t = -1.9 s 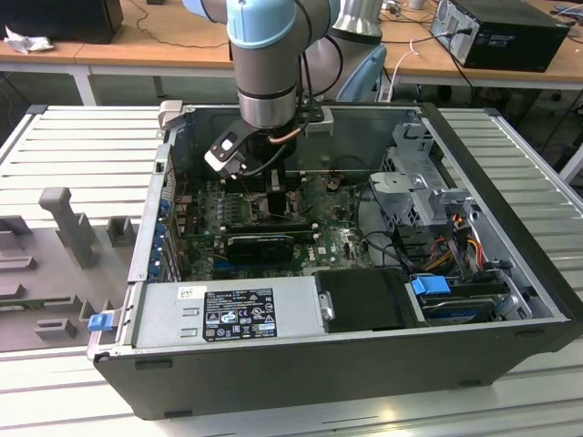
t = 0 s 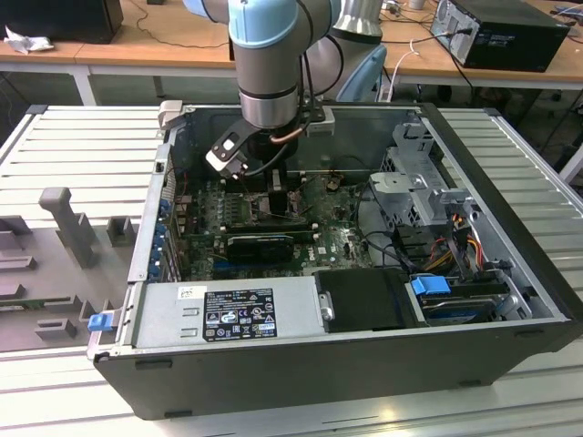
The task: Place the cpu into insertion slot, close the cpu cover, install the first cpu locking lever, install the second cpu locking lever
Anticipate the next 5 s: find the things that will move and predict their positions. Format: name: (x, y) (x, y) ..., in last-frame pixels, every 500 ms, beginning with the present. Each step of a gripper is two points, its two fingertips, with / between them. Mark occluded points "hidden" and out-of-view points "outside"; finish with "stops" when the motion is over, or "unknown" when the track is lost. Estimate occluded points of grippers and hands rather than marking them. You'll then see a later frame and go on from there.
gripper: (279, 218)/(276, 197) (279, 215)/(277, 195) (278, 208)/(278, 201) (278, 204)/(278, 203) (278, 202)/(278, 202) (278, 200)/(278, 200) (281, 200)/(281, 200) (280, 199)/(280, 198) (280, 194)/(280, 194) (282, 191)/(282, 190) (285, 189)/(284, 188)

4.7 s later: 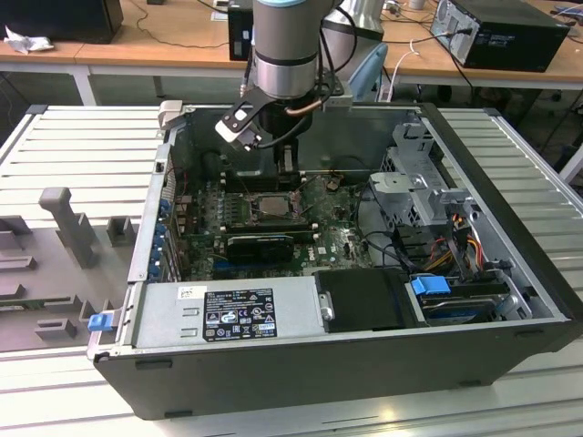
gripper: (284, 190)/(284, 190) (285, 187)/(285, 187) (286, 186)/(286, 186) (290, 186)/(290, 186) (291, 183)/(291, 182) (294, 182)/(294, 182) (297, 182)/(297, 181) (301, 181)/(301, 181) (306, 181)/(306, 181) (311, 181)/(311, 180) (313, 180)/(312, 179)

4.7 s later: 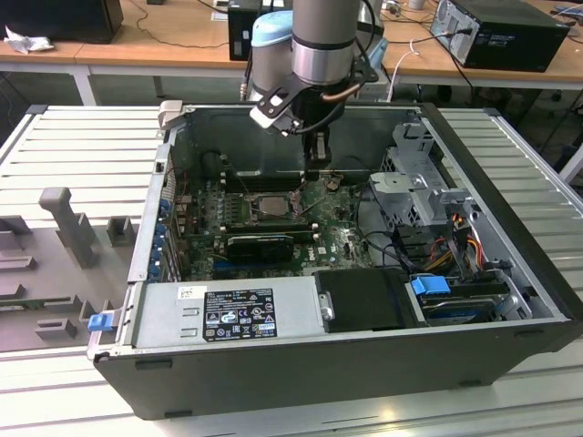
gripper: (311, 180)/(311, 180) (314, 179)/(314, 179) (318, 179)/(318, 179) (322, 179)/(322, 179) (328, 179)/(328, 179) (337, 179)/(337, 179) (336, 183)/(336, 183) (336, 185)/(336, 185) (335, 187)/(334, 186) (329, 187)/(329, 187) (322, 188)/(322, 187)

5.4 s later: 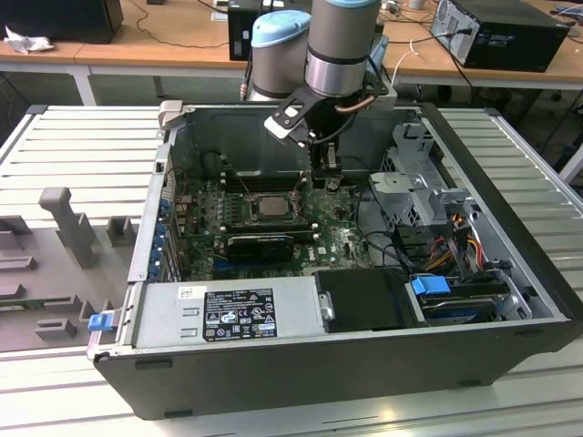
metal CPU socket cover: (299, 192) (285, 197) (277, 201) (276, 202) stops
gripper: (314, 188)/(314, 187) (304, 188)/(304, 188) (298, 188)/(298, 188) (293, 192)/(293, 191) (286, 193)/(286, 192) (282, 193)/(282, 192) (277, 193)/(277, 193) (275, 193)/(275, 192) (275, 190)/(275, 189) (275, 185)/(275, 185) (275, 182)/(275, 181)

